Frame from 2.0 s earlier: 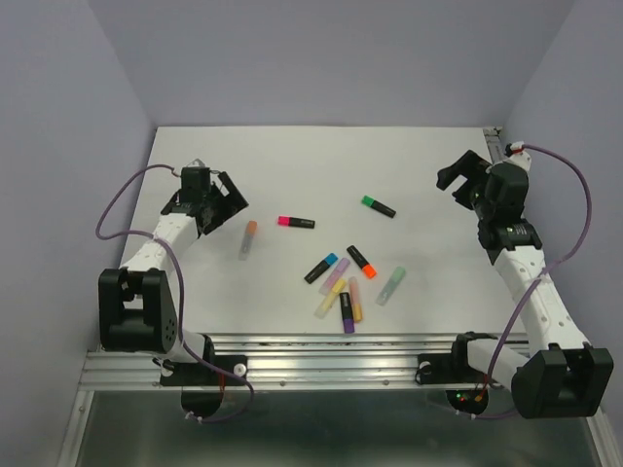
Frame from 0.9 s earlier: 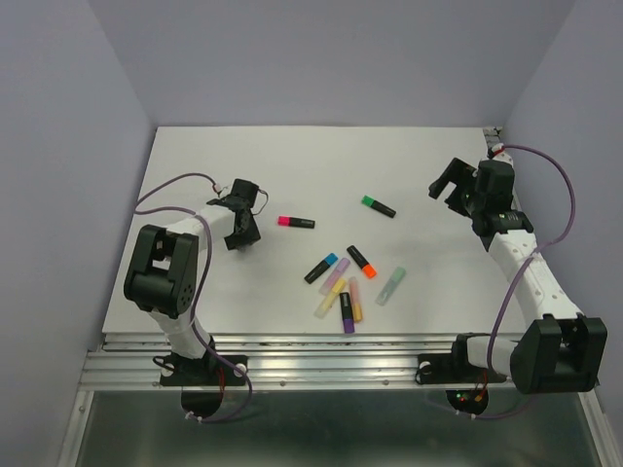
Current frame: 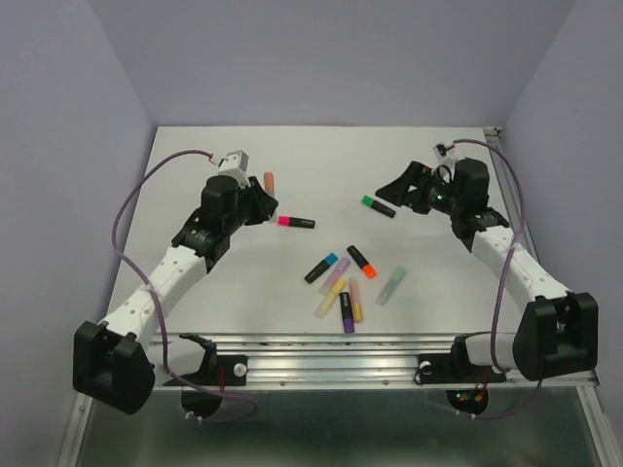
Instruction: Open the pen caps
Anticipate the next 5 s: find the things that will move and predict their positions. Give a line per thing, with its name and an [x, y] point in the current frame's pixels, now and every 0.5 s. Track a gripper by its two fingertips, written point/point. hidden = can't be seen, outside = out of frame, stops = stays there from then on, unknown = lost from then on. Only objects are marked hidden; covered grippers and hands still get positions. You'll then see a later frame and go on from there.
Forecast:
translucent grey highlighter with orange tip: [271, 202] [297, 209] [311, 212] [312, 211] [311, 204] [309, 233] [294, 224] hidden [231, 161] hidden hidden
pale orange cap: [269, 179] [298, 186] [313, 190] [315, 192] [314, 186] [354, 153] [384, 155] [418, 177] [425, 183] [408, 170] [411, 167]
robot's left gripper: [270, 203]/[276, 202] [303, 213]/[309, 214] [308, 209]/[315, 210] [311, 209]/[318, 210] [310, 205]/[317, 205] [309, 245]/[317, 246] [280, 210]/[288, 208] [232, 178]/[239, 175] [227, 165]/[233, 162] [235, 168]/[241, 166] [230, 170]/[251, 165]
robot's right gripper: [374, 192]/[392, 197] [326, 174]/[346, 180] [306, 179]/[324, 183] [309, 186]/[313, 187] [313, 177]/[317, 178] [340, 148]/[344, 151] [390, 149]/[394, 152] [436, 182]/[441, 186] [424, 178]/[428, 181] [407, 164]/[412, 167] [404, 159]/[421, 168]

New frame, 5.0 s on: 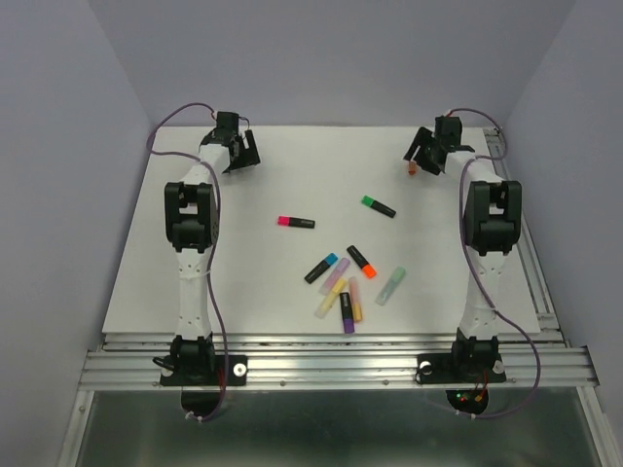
black highlighter with pink tip: [300, 223] [300, 223] [300, 223] [300, 223] [300, 223] [300, 226] [300, 207] [323, 180] [349, 181] [356, 183] [357, 183]
pink cap: [283, 221] [283, 221] [283, 221] [283, 221] hidden [283, 224] [286, 194] [325, 158] [358, 160] [367, 164] [369, 165]
robot's left gripper: [229, 170]/[254, 164] [228, 169]/[256, 158] [238, 232]/[264, 216] [229, 238]/[255, 219] [228, 239]/[253, 220] [226, 239]/[252, 220] [230, 230]/[257, 213] [282, 205]/[309, 207] [327, 199]/[353, 210] [348, 197]/[371, 214] [348, 194]/[373, 211]
robot's right gripper: [404, 157]/[422, 166] [389, 151]/[417, 151] [313, 218]/[329, 196] [275, 225]/[286, 199] [282, 230]/[289, 213] [283, 228]/[286, 221] [284, 199]/[291, 194] [321, 159]/[330, 163] [353, 159]/[359, 166] [362, 165]/[367, 173] [363, 165]/[367, 173]

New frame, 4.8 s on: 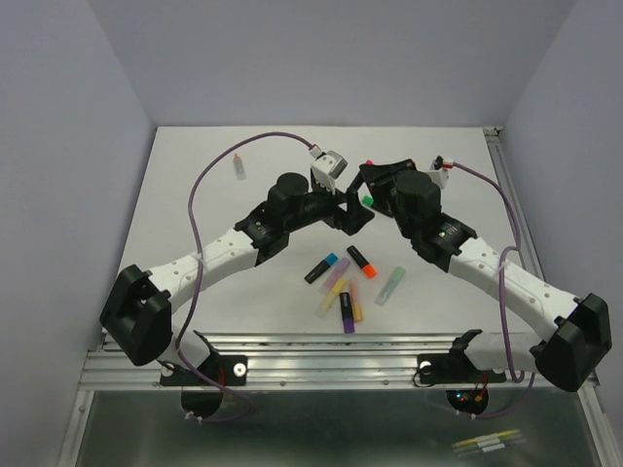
black highlighter with pink tip: [356, 183] [358, 184] [356, 186] [342, 193] [338, 222] [341, 227] [346, 207] [345, 206] [340, 214] [333, 235] [331, 211]
pink cap: [368, 165] [370, 165] [369, 166] [355, 173] [352, 206] [353, 213] [354, 193] [352, 191] [347, 200] [341, 220] [341, 197]
robot's left gripper: [350, 197]/[374, 213] [338, 182]/[365, 201] [358, 178]/[374, 191] [354, 187]/[357, 189] [343, 236]/[346, 237] [346, 229]/[350, 230] [349, 206]/[353, 207] [346, 204]/[351, 204] [346, 203]/[350, 204] [336, 238]/[340, 239] [330, 208]/[333, 208]
robot's right gripper: [363, 164]/[367, 172] [370, 162]/[374, 169] [365, 165]/[369, 172] [358, 167]/[364, 174] [400, 148]/[401, 148] [370, 146]/[386, 157] [340, 174]/[356, 183] [334, 181]/[342, 187] [340, 177]/[344, 181] [387, 133]/[387, 133] [349, 164]/[365, 168]

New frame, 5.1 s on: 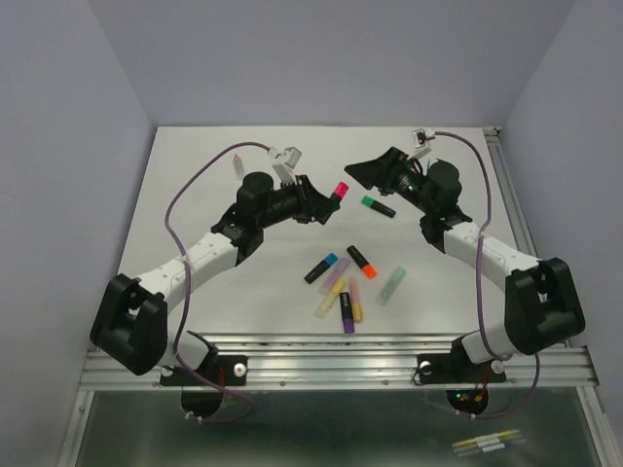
black highlighter with pink tip: [331, 202] [333, 200] [336, 194] [337, 191] [332, 194] [325, 198] [311, 196] [289, 184] [266, 171] [264, 163] [267, 178]
pink cap: [341, 189] [345, 185] [348, 176] [348, 172] [341, 176] [331, 182] [325, 186] hidden hidden hidden [417, 186]
robot's left gripper: [336, 204]/[339, 205] [342, 200]/[344, 200] [343, 192]/[345, 192] [343, 190]/[345, 190] [343, 189]/[345, 189] [336, 197]/[339, 197] [325, 224]/[327, 224] [312, 204]/[315, 203] [266, 170]/[270, 168] [262, 163]/[266, 162] [258, 176]/[270, 173]
robot's right gripper: [345, 167]/[358, 170] [339, 179]/[337, 182] [335, 177]/[335, 175] [333, 173]/[335, 172] [334, 171]/[335, 171] [329, 172]/[330, 173] [375, 111]/[376, 112] [387, 126]/[391, 128] [422, 165]/[426, 167] [419, 174]/[423, 176] [415, 177]/[426, 182]

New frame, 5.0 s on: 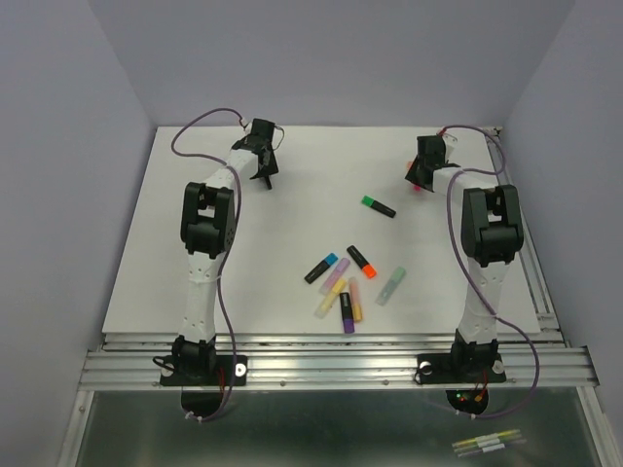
black highlighter with green tip: [382, 208] [382, 208] [382, 208] [382, 208] [382, 208] [382, 208] [382, 208] [375, 218] [362, 201] [358, 198] [356, 195]
green cap: [367, 200] [367, 200] [367, 200] [367, 200] [367, 200] [367, 200] hidden [361, 209] [352, 185] [350, 179] [350, 175]
robot's left gripper: [258, 176]/[270, 173] [257, 172]/[283, 164] [257, 158]/[286, 148] [257, 152]/[286, 142] [257, 180]/[285, 171] [264, 190]/[293, 183] [264, 191]/[293, 183] [273, 190]/[300, 182] [315, 187]/[340, 181] [339, 179]/[356, 174] [350, 175]/[353, 174]
robot's right gripper: [415, 176]/[426, 182] [409, 165]/[436, 177] [403, 156]/[431, 163] [389, 167]/[415, 168] [356, 192]/[383, 184] [372, 210]/[397, 198] [370, 216]/[387, 203] [368, 220]/[373, 216] [355, 202]/[360, 197] [351, 197]/[356, 194] [347, 196]/[355, 190]

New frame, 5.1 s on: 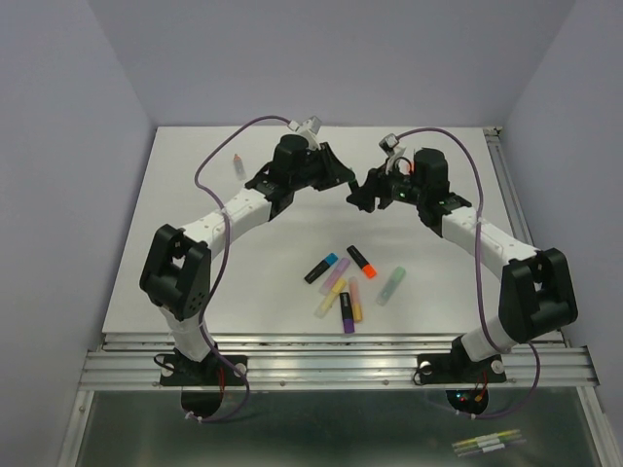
black highlighter with green tip: [356, 195] [350, 207] [340, 223] [384, 193] [386, 179] [347, 175] [310, 173] [284, 191] [275, 191] stops
robot's left gripper: [350, 176]/[354, 174] [352, 172]/[355, 170] [273, 115]/[276, 112] [266, 158]/[270, 156] [260, 171]/[265, 169] [260, 187]/[265, 185] [259, 186]/[263, 184] [261, 187]/[265, 185] [269, 183]/[273, 180] [343, 162]/[348, 161] [375, 187]/[378, 186]
robot's right gripper: [345, 198]/[356, 190] [343, 200]/[348, 196] [328, 236]/[332, 231] [382, 198]/[390, 200] [381, 189]/[388, 190] [339, 183]/[346, 184] [304, 180]/[311, 181] [280, 186]/[295, 188] [299, 168]/[325, 175] [409, 172]/[433, 191] [413, 178]/[439, 196]

